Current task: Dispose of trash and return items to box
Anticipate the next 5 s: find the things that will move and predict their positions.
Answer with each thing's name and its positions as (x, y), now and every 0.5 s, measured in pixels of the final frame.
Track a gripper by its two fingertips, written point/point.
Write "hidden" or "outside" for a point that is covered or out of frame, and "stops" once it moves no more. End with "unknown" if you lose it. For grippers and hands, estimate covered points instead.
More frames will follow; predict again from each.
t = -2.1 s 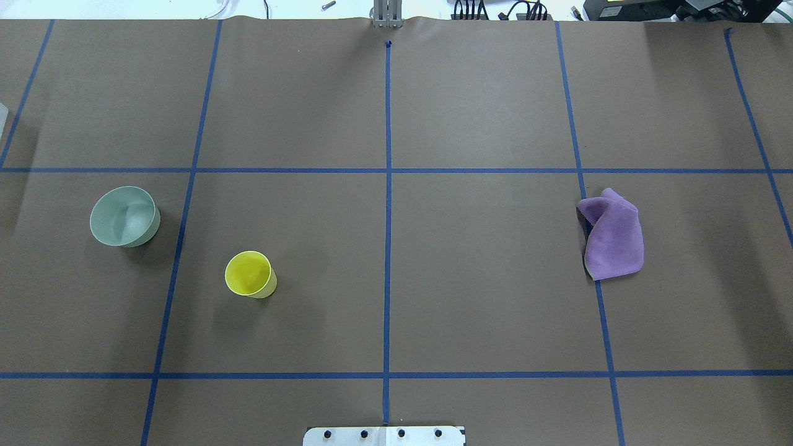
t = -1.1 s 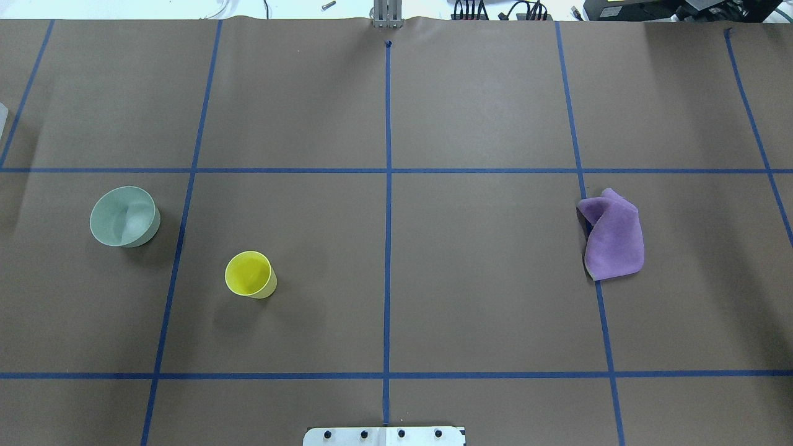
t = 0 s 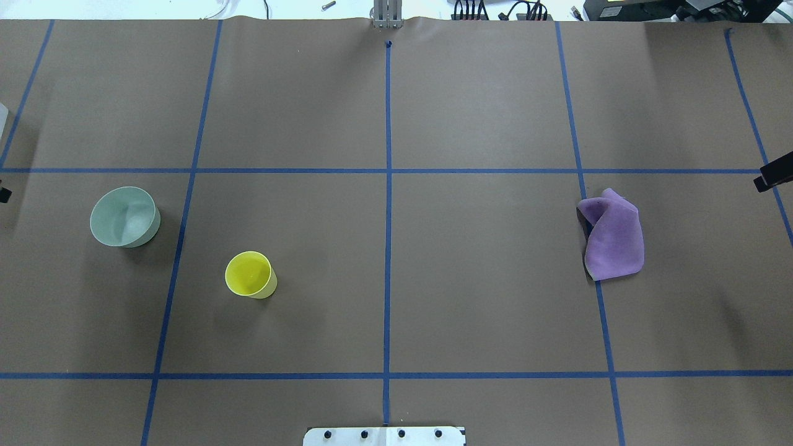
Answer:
left gripper: (10, 192)/(7, 201) (85, 208)/(83, 217) (113, 214)/(109, 222) (114, 214)/(110, 221) outside outside outside outside outside outside outside
right gripper: (755, 181)/(758, 191) (746, 183)/(751, 193) (745, 183)/(750, 193) stops

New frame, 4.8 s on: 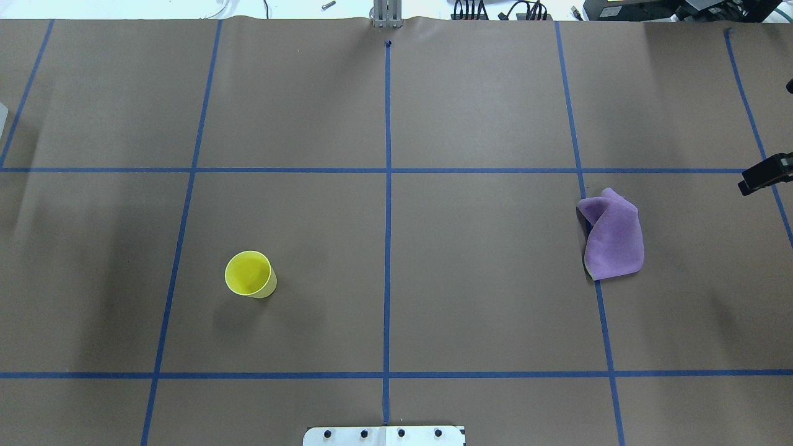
yellow cup: (250, 275) (250, 275) (250, 275) (250, 275) (250, 275) (255, 275) (241, 251) (163, 196) (32, 152) hidden hidden
left gripper: outside (92, 150)/(90, 160) (184, 229)/(182, 239) (236, 263)/(234, 273) (256, 265)/(252, 274) (254, 264)/(251, 272) (230, 245)/(228, 252) (148, 192)/(145, 200) (14, 146)/(11, 154) outside outside

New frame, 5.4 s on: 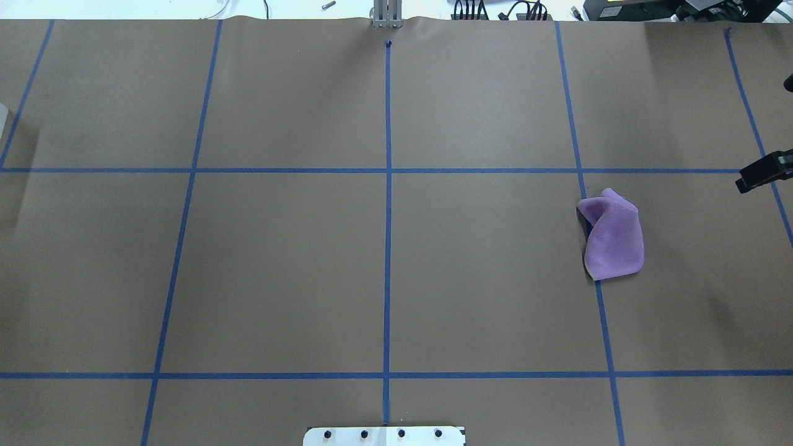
right gripper: (736, 182)/(741, 192) (735, 181)/(740, 191) (734, 180)/(739, 190) (731, 178)/(736, 188) (703, 177)/(708, 189) (657, 176)/(662, 191) (618, 181)/(624, 198) (598, 192)/(603, 207) (601, 195)/(605, 205) (610, 195)/(613, 203) outside

